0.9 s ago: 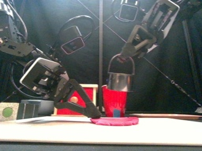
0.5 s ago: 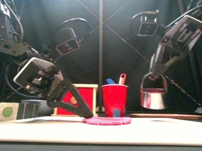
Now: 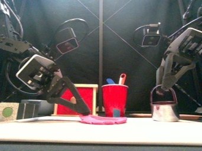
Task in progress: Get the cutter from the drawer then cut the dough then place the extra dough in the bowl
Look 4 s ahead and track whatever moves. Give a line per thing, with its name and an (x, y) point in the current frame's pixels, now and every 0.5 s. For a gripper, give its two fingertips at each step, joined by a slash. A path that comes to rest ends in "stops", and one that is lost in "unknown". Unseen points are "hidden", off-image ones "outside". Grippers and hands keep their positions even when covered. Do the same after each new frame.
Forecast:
pink dough ring: (103, 120) (103, 120) (103, 120) (102, 121) (99, 121) (94, 85) (76, 62) (58, 74) (45, 89)
robot's left gripper: (83, 103)/(80, 103) (89, 89)/(86, 88) (91, 97)/(87, 98) (95, 108)/(90, 110) (93, 110)/(89, 111) (90, 70)/(88, 67) (73, 54)/(73, 52) (50, 57)/(51, 56) (44, 80)/(44, 80)
robot's right gripper: (164, 80)/(157, 88) (155, 76)/(149, 84) (151, 71)/(145, 80) (151, 71)/(145, 80) (151, 72)/(145, 80) (148, 70)/(143, 79) (146, 70)/(142, 79) (145, 70)/(141, 78) (145, 73)/(141, 81)

